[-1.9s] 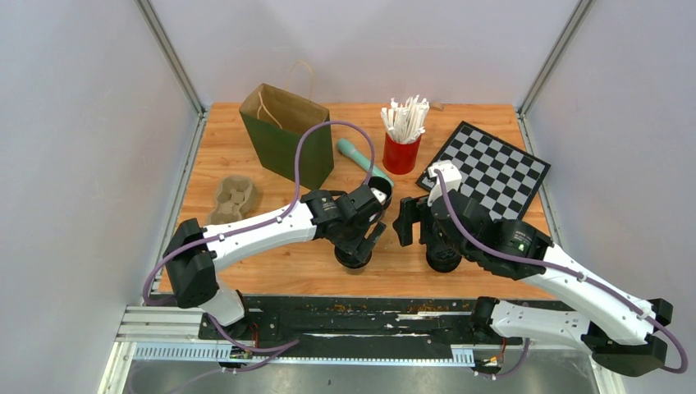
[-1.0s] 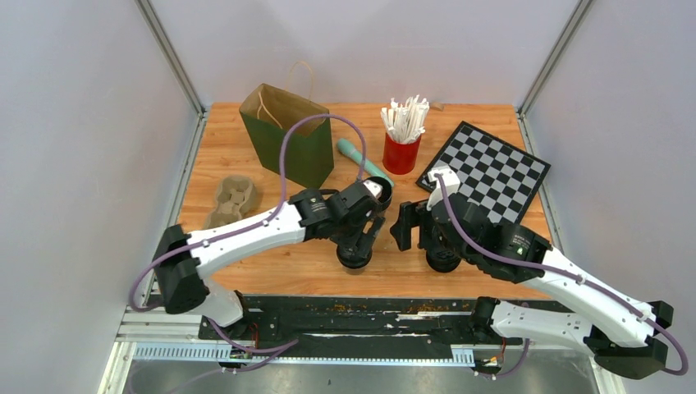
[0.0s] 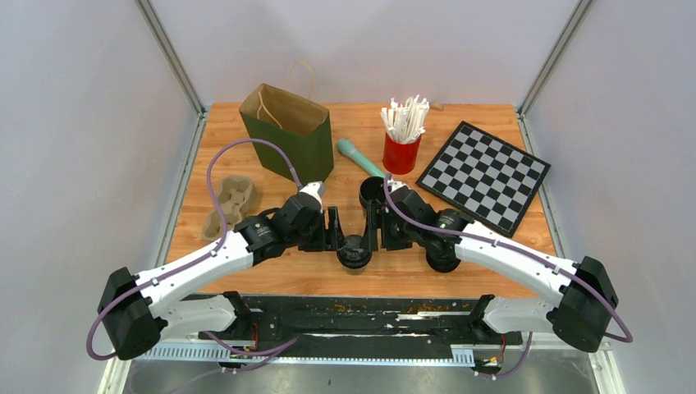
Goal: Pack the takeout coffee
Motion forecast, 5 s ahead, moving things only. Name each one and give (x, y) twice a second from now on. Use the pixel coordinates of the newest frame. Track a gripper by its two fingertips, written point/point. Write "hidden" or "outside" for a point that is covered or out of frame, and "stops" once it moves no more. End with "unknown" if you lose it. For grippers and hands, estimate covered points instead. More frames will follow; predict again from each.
robot's left gripper: (324, 242)/(345, 242) (328, 252)/(347, 252) (332, 252)/(347, 252) (336, 251)/(349, 251) (324, 253)/(346, 253) (328, 250)/(346, 251) (331, 249)/(348, 250) (334, 249)/(349, 250) (338, 249)/(351, 250) (349, 245)/(360, 248) (351, 247)/(362, 251)
robot's right gripper: (361, 245)/(382, 243) (362, 254)/(381, 252) (363, 254)/(375, 251) (363, 252)/(372, 250) (359, 252)/(366, 249) (357, 251)/(368, 246) (358, 247)/(365, 245) (354, 260)/(360, 259) (353, 261)/(358, 260) (365, 241)/(380, 237) (370, 248)/(382, 245)

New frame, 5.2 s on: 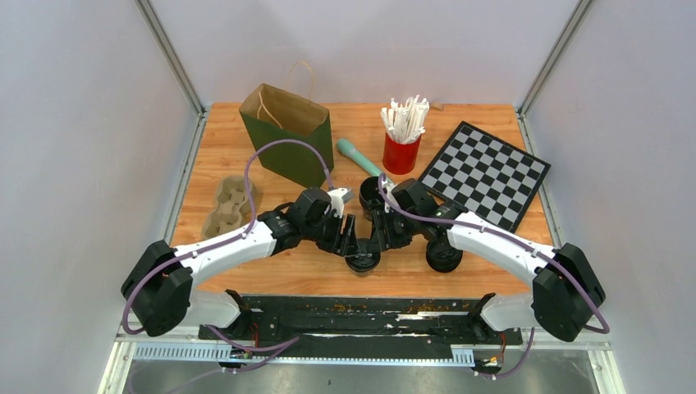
robot's left gripper: (345, 247)/(360, 252) (335, 247)/(354, 249) (341, 260)/(354, 256) (346, 262)/(355, 258) (345, 261)/(352, 258) (346, 262)/(353, 259) (333, 266)/(349, 259) (333, 248)/(352, 246) (337, 249)/(353, 248) stops

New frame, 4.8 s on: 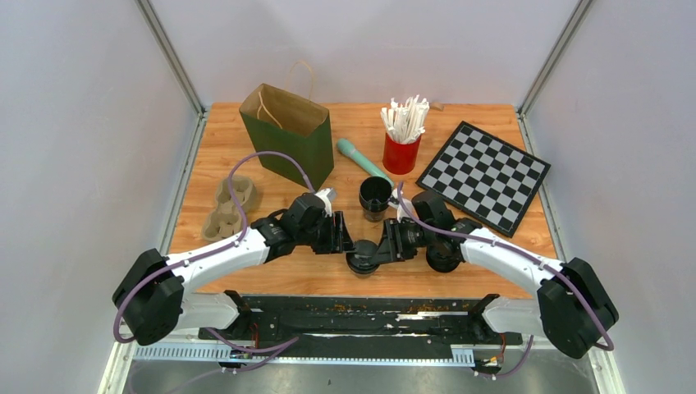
robot's left gripper: (342, 250)/(355, 249) (336, 225)/(359, 225) (284, 224)/(316, 225) (268, 238)/(299, 239) (279, 239)/(308, 241) (274, 236)/(304, 237) (269, 234)/(298, 235) stops
robot's right gripper: (371, 261)/(379, 260) (374, 242)/(394, 238) (375, 231)/(403, 221) (356, 252)/(385, 235) (365, 241)/(391, 229) (351, 265)/(379, 245) (353, 265)/(379, 246) (357, 264)/(381, 245) (366, 252)/(394, 234) (345, 249)/(372, 230) (342, 253)/(368, 234)

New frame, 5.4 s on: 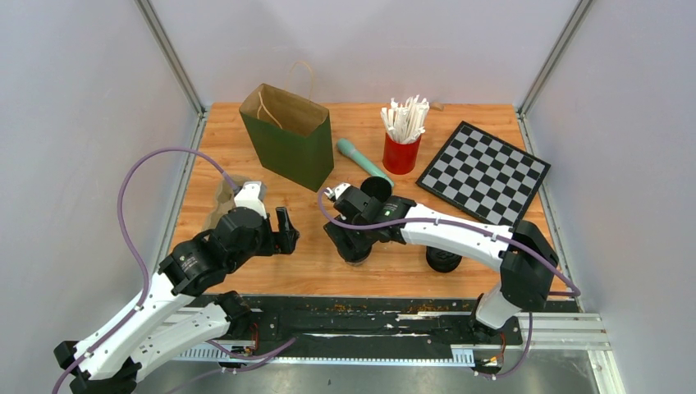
black coffee cup with lid: (355, 248) (387, 235) (411, 219) (416, 213) stops
open dark cup with lettering: (375, 196) (375, 196) (375, 196) (375, 196) (375, 196) (375, 196) (375, 196) (374, 195) (372, 193) (371, 184) (355, 195)
robot's left gripper: (267, 233)/(297, 233) (268, 233)/(298, 233) (271, 235)/(301, 235) (273, 236)/(303, 236) (277, 237)/(307, 239) (279, 239)/(309, 241) (279, 240)/(308, 243) (279, 240)/(308, 243) (279, 240)/(309, 243) (280, 237)/(310, 239) (278, 228)/(308, 228)
robot's right gripper: (343, 253)/(367, 235) (373, 251)/(398, 236) (405, 216)/(433, 210) (403, 207)/(434, 201) (394, 186)/(416, 182) (386, 186)/(398, 183) (387, 187)/(395, 185) (390, 183)/(392, 183) (387, 181)/(388, 180) (385, 173)/(386, 172) (372, 177)/(373, 176)

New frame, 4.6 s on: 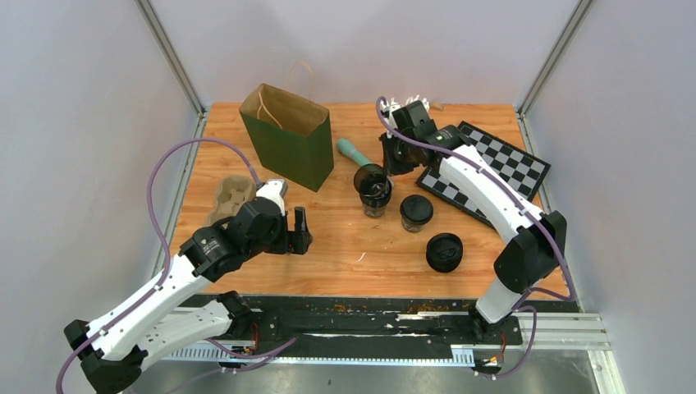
open dark cup with lettering: (371, 183) (352, 197) (338, 258) (325, 267) (316, 272) (318, 271) (323, 267) (324, 264) (327, 261) (309, 236) (297, 248)
robot's left gripper: (281, 235)/(310, 237) (277, 227)/(307, 228) (271, 232)/(300, 231) (273, 242)/(302, 242) (288, 255)/(314, 255) (304, 262)/(313, 261) (310, 234)/(311, 234) (297, 254)/(313, 253) (320, 257)/(322, 256) (313, 234)/(313, 234) (307, 245)/(309, 246)
robot's right gripper: (385, 171)/(386, 171) (367, 183)/(368, 182) (343, 242)/(344, 242) (339, 248)/(340, 248) (348, 243)/(351, 241) (350, 245)/(363, 240) (355, 236)/(385, 223) (365, 233)/(395, 220) (365, 234)/(394, 220) (367, 234)/(397, 221) (375, 237)/(406, 224)

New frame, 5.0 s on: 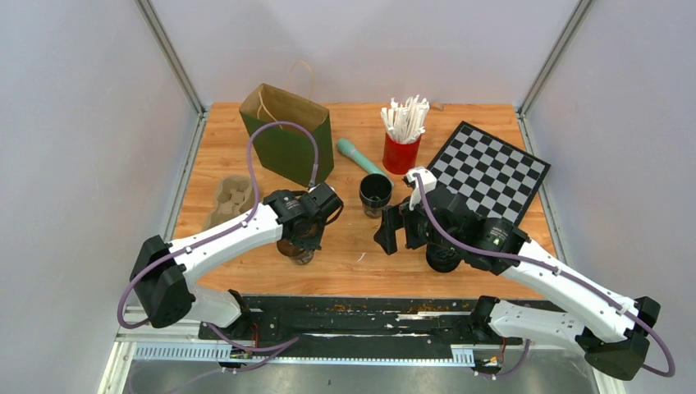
black plastic lid: (444, 250) (444, 250) (444, 250) (444, 250) (444, 250) (444, 250) (442, 249) (442, 248) (442, 246) (440, 243) (437, 237)
robot's left gripper: (307, 245)/(309, 246) (309, 246)/(324, 250) (299, 219)/(330, 224) (282, 227)/(312, 232) stops
robot's right gripper: (375, 237)/(406, 224) (382, 238)/(414, 227) (416, 244)/(450, 243) (456, 238)/(470, 241) (456, 239)/(466, 241) (458, 241)/(464, 242) (460, 240)/(463, 241) (459, 240)/(463, 241) (459, 241)/(462, 241) (460, 240)/(461, 240) (460, 232)/(461, 232)

